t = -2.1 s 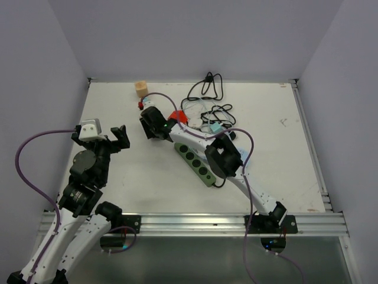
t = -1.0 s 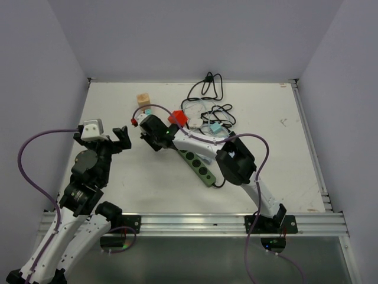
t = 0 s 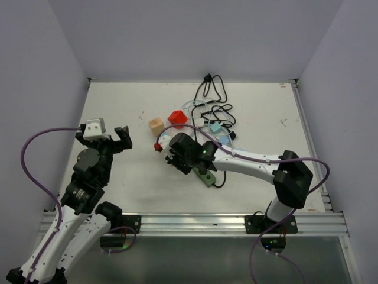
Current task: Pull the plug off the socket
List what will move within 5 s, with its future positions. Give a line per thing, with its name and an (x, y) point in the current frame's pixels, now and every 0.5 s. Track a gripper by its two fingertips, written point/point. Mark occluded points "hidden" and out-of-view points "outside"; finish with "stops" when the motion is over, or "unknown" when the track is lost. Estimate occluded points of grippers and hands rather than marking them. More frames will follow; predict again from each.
beige power strip with red sockets: (169, 149) (172, 162) (173, 168) stops
tan cube adapter: (157, 126) (158, 138) (159, 146) stops
teal plug: (166, 139) (169, 154) (172, 162) (172, 163) hidden hidden (172, 162) stops
robot's left gripper: (102, 129)/(127, 126) (103, 129)/(127, 126) (104, 129)/(129, 127) (106, 129)/(130, 127) (108, 129)/(132, 127) (111, 129)/(135, 128) (137, 141)/(153, 143) (154, 152)/(155, 152) (160, 159)/(160, 159) (164, 161)/(164, 161) (166, 158)/(166, 158)
robot's right gripper: (178, 167)/(179, 166) (183, 185)/(183, 184) (187, 194)/(188, 192) (186, 200)/(191, 188) (179, 179)/(187, 169) (176, 175)/(183, 169) (178, 173)/(182, 169) stops

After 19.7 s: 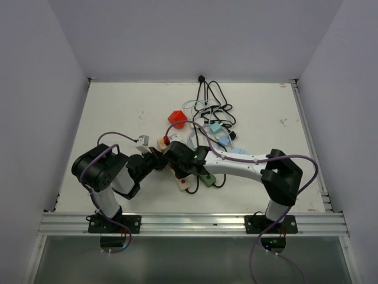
robot's right gripper: (178, 173)/(183, 170) (179, 173)/(184, 170) (176, 174)/(181, 171) (179, 172)/(184, 170) (173, 175)/(178, 172) (176, 173)/(181, 170) (169, 178)/(174, 175) (209, 155)/(214, 154) (211, 154)/(221, 153) (192, 157)/(201, 153) (174, 165)/(183, 159)

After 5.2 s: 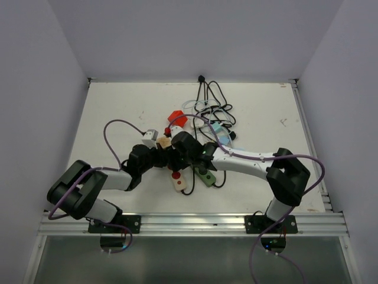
tan cube adapter: (164, 144) (164, 144) (165, 143) (168, 143) (170, 142) (171, 141) stops
robot's right gripper: (171, 165)/(180, 159) (171, 165)/(176, 162) (173, 164)/(178, 161) (175, 165)/(180, 162) (178, 164)/(183, 162) stops

